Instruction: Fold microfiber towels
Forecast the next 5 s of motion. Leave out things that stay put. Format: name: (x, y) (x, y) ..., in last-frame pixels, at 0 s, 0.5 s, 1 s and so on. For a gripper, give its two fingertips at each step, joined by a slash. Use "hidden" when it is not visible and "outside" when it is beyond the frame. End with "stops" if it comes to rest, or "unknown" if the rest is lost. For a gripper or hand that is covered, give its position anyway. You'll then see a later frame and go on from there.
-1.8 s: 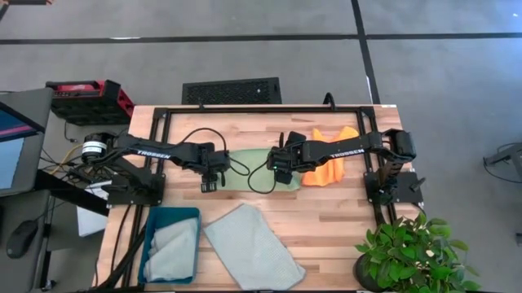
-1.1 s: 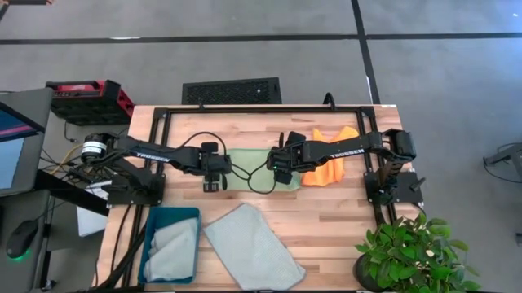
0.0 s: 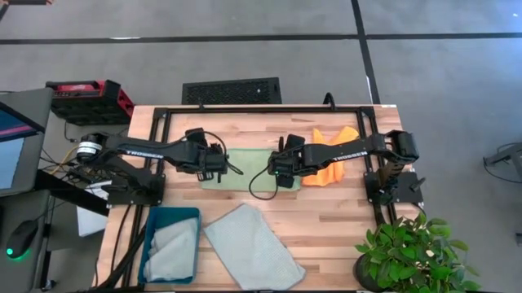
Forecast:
green microfiber towel: (250, 169) (250, 169) (250, 169) (249, 168) (244, 166) (236, 166) (226, 166) (219, 166) (214, 163) stops
robot's left gripper: (205, 146)/(207, 154) (200, 156)/(203, 165) (201, 165)/(204, 173) stops
robot's right gripper: (281, 164)/(285, 152) (285, 186)/(285, 173) (292, 200)/(291, 187) (293, 191)/(293, 179) (291, 178)/(291, 176) (261, 170)/(261, 169) (237, 159)/(237, 159) (218, 158)/(218, 158) (207, 145)/(207, 144) (209, 140)/(209, 139) (205, 150)/(205, 148)

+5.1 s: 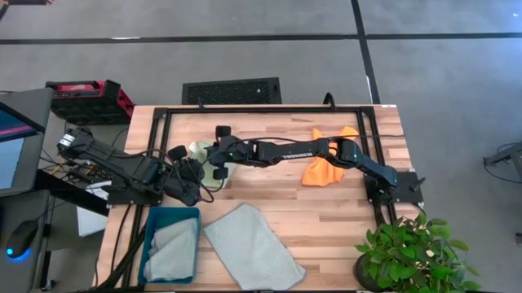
green microfiber towel: (213, 164) (213, 165) (214, 166) (214, 166) (214, 166) (214, 166) (214, 166) (214, 166) (214, 165) (213, 164) (202, 173)
robot's left gripper: (200, 168)/(203, 176) (200, 168)/(203, 177) (200, 168)/(203, 177) (195, 173)/(198, 182) (204, 185)/(205, 193) (208, 182)/(209, 190) (212, 181)/(213, 189) (215, 179)/(216, 187) (217, 178)/(217, 185) (212, 178)/(212, 178) (199, 181)/(199, 181)
robot's right gripper: (205, 150)/(205, 148) (204, 159)/(203, 150) (205, 168)/(204, 155) (220, 169)/(219, 156) (237, 163)/(236, 148) (245, 165)/(244, 149) (245, 165)/(244, 150) (245, 165)/(244, 149) (247, 165)/(245, 150) (248, 166)/(246, 150) (252, 166)/(250, 151)

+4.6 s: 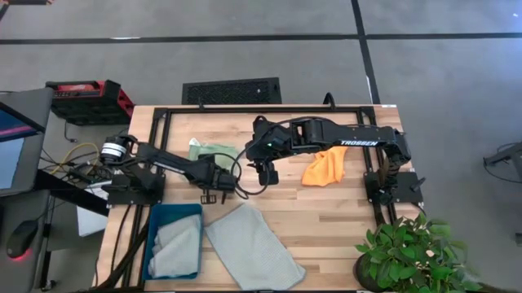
green microfiber towel: (213, 164) (199, 176) (183, 199) (181, 215) (179, 226) (177, 234) (176, 241) (175, 245) stops
teal plastic bin: (173, 242) (173, 242) (173, 242) (173, 244) (170, 250) stops
folded grey towel: (176, 247) (176, 247) (176, 247) (175, 250) (172, 257) stops
robot's left gripper: (209, 178)/(209, 178) (196, 182)/(196, 182) (179, 199)/(179, 199) (175, 221)/(175, 221) (173, 240)/(173, 240) (173, 258)/(173, 258) (171, 263)/(171, 263) (173, 263)/(173, 264) (168, 261)/(170, 270) (171, 263)/(172, 273) (189, 245)/(190, 255)
robot's right gripper: (248, 165)/(247, 150) (254, 166)/(253, 150) (261, 163)/(260, 147) stops

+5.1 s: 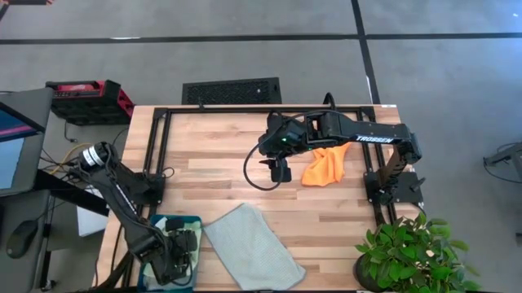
blue-grey waffle towel: (254, 250) (254, 250) (254, 250) (254, 250) (254, 250) (254, 250) (254, 250) (253, 244) (252, 233) (249, 215) (248, 210)
robot's left gripper: (189, 245)/(190, 254) (188, 243)/(188, 253) (194, 232)/(195, 242) (224, 227)/(224, 237) (232, 226)/(231, 235) (235, 219)/(233, 227) (235, 215)/(233, 223) (237, 205)/(237, 213) (239, 189)/(240, 197) (238, 173)/(239, 180) (238, 166)/(239, 174)
robot's right gripper: (261, 163)/(260, 147) (261, 163)/(260, 147) (269, 158)/(269, 143) (277, 163)/(277, 147) stops

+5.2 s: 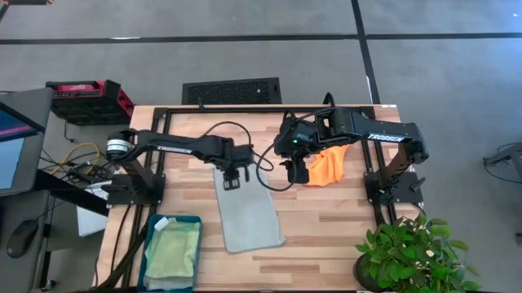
blue-grey waffle towel: (247, 208) (247, 208) (247, 208) (247, 208) (247, 208) (247, 207) (247, 207) (242, 202) (235, 198) stops
robot's left gripper: (234, 164)/(235, 172) (214, 161)/(216, 168) (213, 161)/(216, 167) (213, 165)/(216, 171) (214, 167)/(217, 173) (213, 170)/(216, 176) (213, 171)/(213, 171) (210, 162)/(210, 162) (205, 158)/(205, 158) (218, 165)/(218, 165) (222, 168)/(222, 168)
robot's right gripper: (281, 165)/(280, 150) (281, 165)/(280, 150) (281, 165)/(280, 149) (281, 165)/(280, 149) (281, 165)/(280, 149) (281, 165)/(280, 149) (281, 165)/(280, 149) (274, 158)/(272, 143) (254, 160)/(250, 146) (243, 164)/(237, 151) (232, 169)/(225, 158)

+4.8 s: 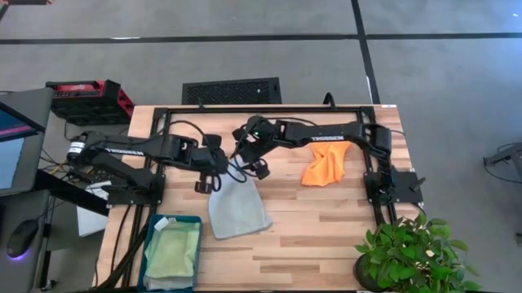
blue-grey waffle towel: (237, 199) (237, 199) (239, 201) (238, 202) (238, 203) (237, 204) (237, 204) (237, 204) (236, 206) (235, 210) (234, 215)
robot's left gripper: (222, 167)/(222, 167) (221, 166)/(221, 166) (222, 162)/(222, 162) (212, 157)/(212, 157) (209, 177)/(209, 177) (216, 184)/(216, 184) (220, 186)/(220, 186) (224, 183)/(224, 183) (217, 179)/(217, 179) (221, 179)/(221, 179) (216, 187)/(216, 187)
robot's right gripper: (237, 171)/(230, 159) (234, 175)/(225, 165) (244, 183)/(235, 173) (247, 188)/(238, 178) (241, 181)/(232, 171) (235, 188)/(225, 178) (232, 187)/(222, 176) (237, 191)/(226, 181) (244, 193)/(233, 184) (251, 195)/(240, 187) (263, 196)/(253, 188)

